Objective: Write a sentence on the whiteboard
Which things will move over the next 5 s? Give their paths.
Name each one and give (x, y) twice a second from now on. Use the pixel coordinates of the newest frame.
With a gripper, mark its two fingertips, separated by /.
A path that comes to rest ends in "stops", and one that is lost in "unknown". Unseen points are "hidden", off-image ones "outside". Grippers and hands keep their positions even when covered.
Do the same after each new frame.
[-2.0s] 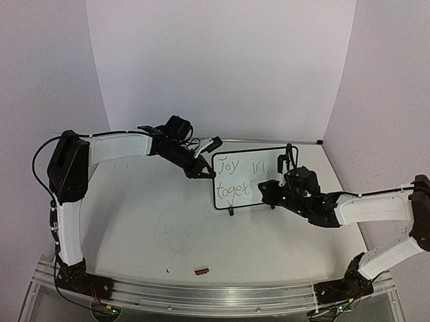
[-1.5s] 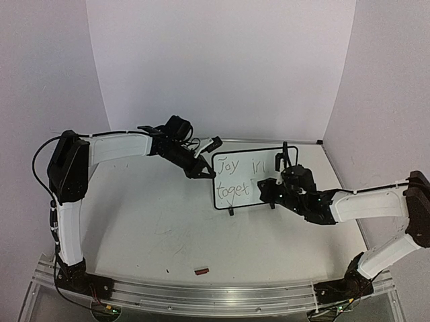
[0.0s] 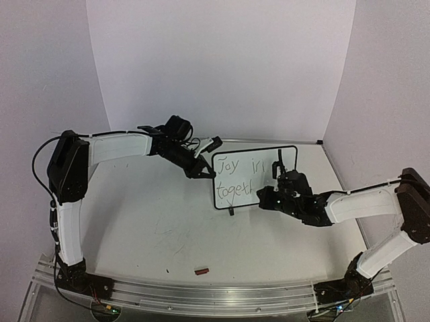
white marker pen: (261, 195) (263, 192) (264, 190) (265, 194) (266, 199) (267, 194) (270, 193) (270, 196) (270, 193) stops
right gripper: (257, 194)/(259, 191) (259, 191)/(261, 188) (260, 188)/(262, 186) (261, 193)/(263, 190) (262, 198)/(264, 195) (263, 193)/(265, 190) (265, 193)/(267, 189) (265, 196)/(267, 192) (266, 192)/(268, 189) stops

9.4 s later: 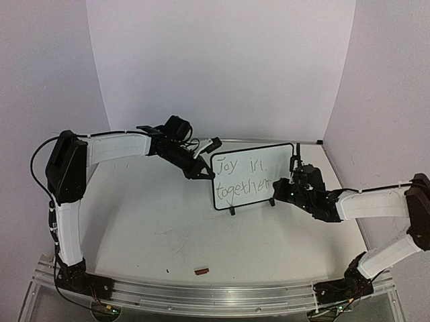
white marker pen: (276, 187) (279, 185) (283, 187) (285, 189) (284, 191) (282, 189) (282, 186) (284, 181) (284, 181) (284, 186) (286, 187)
right gripper: (273, 185)/(275, 182) (275, 184)/(277, 181) (279, 185)/(281, 183) (281, 188)/(283, 185) (279, 190)/(281, 187) (277, 189)/(279, 186) (278, 185)/(280, 182) (280, 180)/(282, 178) (281, 181)/(283, 178) (281, 185)/(283, 182) (283, 187)/(285, 184)

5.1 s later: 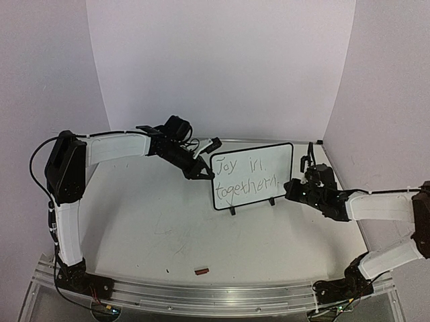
white marker pen: (287, 187) (287, 187) (286, 186) (287, 184) (286, 185) (285, 187) (286, 188) (294, 180) (292, 183) (291, 180) (288, 183)
right gripper: (284, 187)/(286, 184) (284, 187)/(286, 184) (282, 185)/(284, 183) (284, 183)/(286, 180) (283, 184)/(285, 181) (282, 187)/(284, 184) (283, 187)/(285, 184) (290, 178)/(292, 176) (289, 182)/(291, 179) (288, 179)/(290, 176) (285, 182)/(287, 179)

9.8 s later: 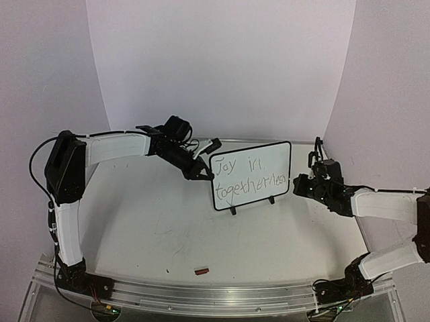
black-framed whiteboard: (250, 175) (250, 175) (250, 175) (250, 175) (250, 175) (247, 176) (243, 176) stops
white marker pen: (297, 182) (294, 189) (292, 189) (299, 184) (306, 180) (313, 180) (315, 182) (316, 184) (304, 196) (296, 209) (293, 211)
left gripper: (213, 178)/(213, 175) (213, 178)/(213, 175) (213, 178)/(213, 175) (213, 179)/(213, 175) (212, 179)/(212, 176) (208, 179)/(208, 175) (197, 181)/(198, 177) (187, 186)/(188, 182) (181, 226)/(182, 222) (196, 273)/(197, 270) (199, 274)/(199, 270)
right gripper: (293, 182)/(295, 179) (290, 188)/(292, 185) (289, 188)/(291, 186) (295, 183)/(297, 181) (302, 178)/(304, 176) (309, 179)/(311, 175) (310, 181)/(312, 177) (310, 183)/(312, 180) (298, 196)/(299, 192) (291, 209)/(291, 206) (287, 212)/(288, 209)

